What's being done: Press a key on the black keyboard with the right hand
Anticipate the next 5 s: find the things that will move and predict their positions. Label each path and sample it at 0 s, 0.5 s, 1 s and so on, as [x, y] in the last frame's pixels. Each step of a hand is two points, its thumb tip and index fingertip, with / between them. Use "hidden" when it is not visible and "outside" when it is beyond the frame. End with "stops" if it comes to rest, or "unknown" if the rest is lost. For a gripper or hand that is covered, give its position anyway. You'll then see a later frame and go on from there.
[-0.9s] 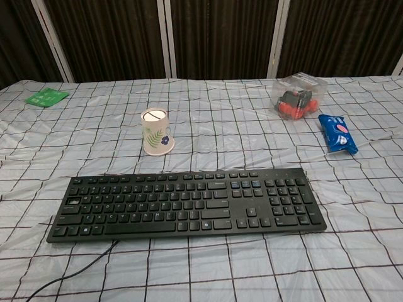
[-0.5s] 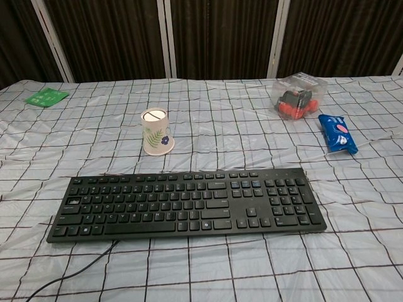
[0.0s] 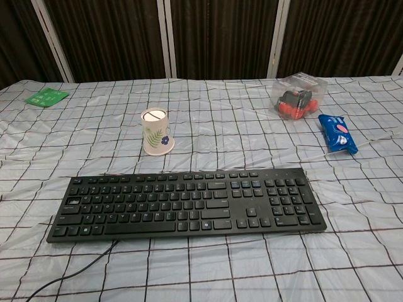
right robot hand: outside outside [394, 242]/[342, 177] [357, 268]/[311, 212] [347, 266]/[307, 216] [339, 266]/[302, 217] [326, 266]/[293, 218] [321, 268]/[289, 220] [314, 259]/[285, 213] [326, 199]/[307, 153] [378, 102]/[402, 53]

